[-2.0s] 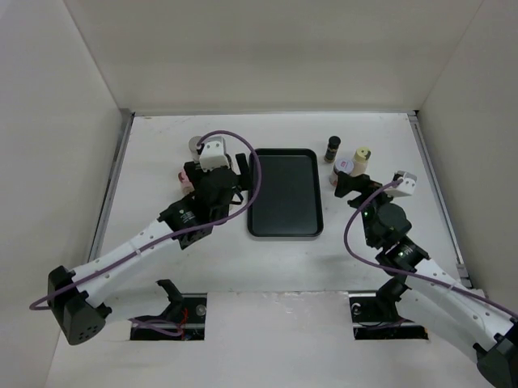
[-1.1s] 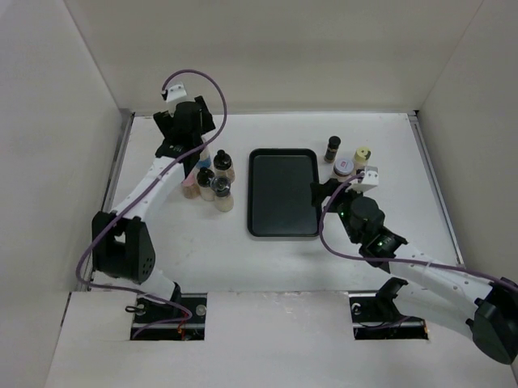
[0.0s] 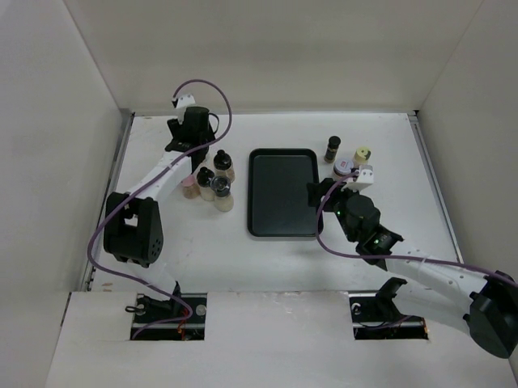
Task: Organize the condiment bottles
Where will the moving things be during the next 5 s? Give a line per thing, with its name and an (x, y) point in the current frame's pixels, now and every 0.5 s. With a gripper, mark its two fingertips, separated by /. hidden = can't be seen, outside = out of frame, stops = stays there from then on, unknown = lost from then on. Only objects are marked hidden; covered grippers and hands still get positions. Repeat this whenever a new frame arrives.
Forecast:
tall blue-label bottle with silver lid: hidden (264, 140) (264, 147) (264, 152) stops
clear-capped salt grinder: (223, 194) (223, 194) (223, 194) (223, 194) (223, 194) hidden (223, 194) (240, 191) (261, 176) stops
robot's left gripper: (186, 138)/(203, 132) (231, 110)/(250, 107) (254, 140)/(272, 141) (252, 144)/(274, 145) (224, 149)/(254, 147) (210, 182)/(240, 180) (210, 184)/(229, 181) (225, 180)/(245, 179) (249, 160)/(268, 159) (252, 161)/(275, 161) (215, 170)/(245, 166)

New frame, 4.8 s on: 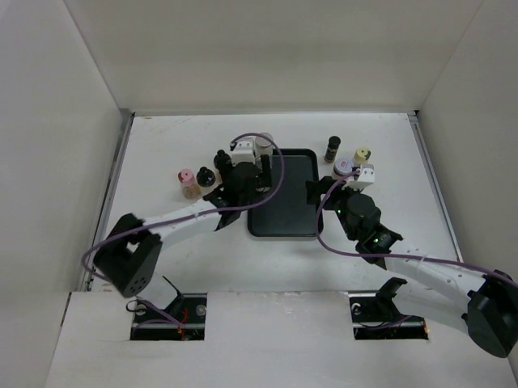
black-capped bottle of white powder: (207, 184) hidden hidden hidden hidden hidden hidden (265, 194) stops
robot's left gripper: (236, 169)/(265, 168) (199, 183)/(227, 177) (194, 183)/(218, 175) (202, 183)/(218, 178) (226, 189)/(244, 187) (255, 188)/(273, 188) (252, 183)/(279, 183) (213, 166)/(242, 161) (209, 162)/(235, 157) (217, 160)/(234, 156) (217, 175)/(235, 173)

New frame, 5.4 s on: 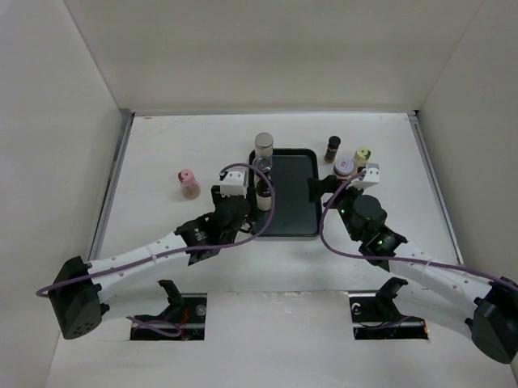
pink-capped shaker: (189, 183) (189, 183) (189, 183) (189, 183) (189, 183) hidden hidden hidden (227, 141) hidden hidden
robot's left gripper: (233, 198)/(252, 199) (257, 204)/(275, 207) (258, 199)/(276, 200) (258, 199)/(276, 201) (243, 204)/(273, 207) (182, 174)/(211, 162) (176, 180)/(196, 169) (178, 167)/(190, 159) (260, 129)/(277, 127) (297, 138)/(312, 139) (293, 149)/(307, 150)
robot's right gripper: (309, 178)/(334, 179) (310, 178)/(334, 180) (311, 178)/(335, 179) (311, 177)/(336, 179) (311, 177)/(336, 179) (311, 177)/(336, 179) (311, 177)/(336, 179) (312, 177)/(336, 179) (328, 174)/(350, 179) (343, 170)/(363, 179) (344, 170)/(364, 181)

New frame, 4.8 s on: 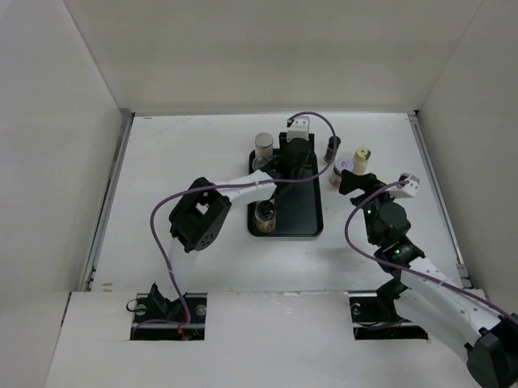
short white-lidded jar: (342, 172) (342, 172) (342, 172) (342, 172) (342, 172) (342, 173) (332, 179) (297, 183) (286, 178) stops
robot's left gripper: (294, 146)/(308, 147) (290, 150)/(309, 151) (293, 142)/(320, 144) (234, 168)/(253, 166) (201, 209)/(223, 200) (201, 213)/(223, 203) (200, 212)/(222, 203) (202, 211)/(224, 201) (205, 208)/(228, 201) stops
robot's right gripper: (344, 170)/(364, 180) (344, 171)/(364, 181) (356, 173)/(365, 178) (344, 177)/(367, 190) (336, 170)/(360, 180) (334, 163)/(351, 169) (331, 165)/(351, 171) (285, 176)/(304, 177) (277, 163)/(300, 166) (324, 145)/(347, 153) (326, 139)/(343, 144)

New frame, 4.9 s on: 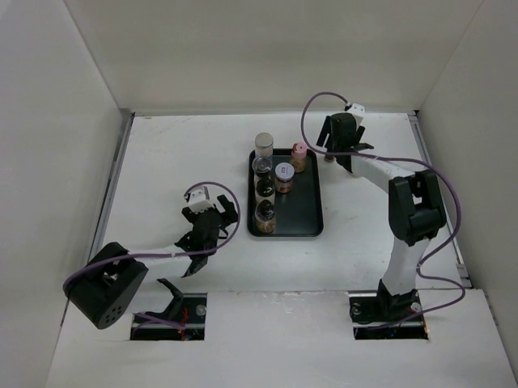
small dark pepper bottle: (332, 149) (336, 158) (290, 187) (284, 193) stops
yellow-capped shaker: (359, 162) hidden (359, 162) (359, 162) (359, 162) (359, 162) (347, 165) (311, 188) (289, 210) stops
robot's right gripper: (325, 139)/(345, 144) (333, 148)/(345, 151) (286, 177)/(299, 177) (276, 188)/(291, 187) (300, 173)/(325, 176) (352, 151)/(375, 162) (357, 154)/(371, 159) (302, 178)/(317, 178) (283, 204)/(298, 203) (294, 196)/(320, 196) (350, 190)/(371, 204)

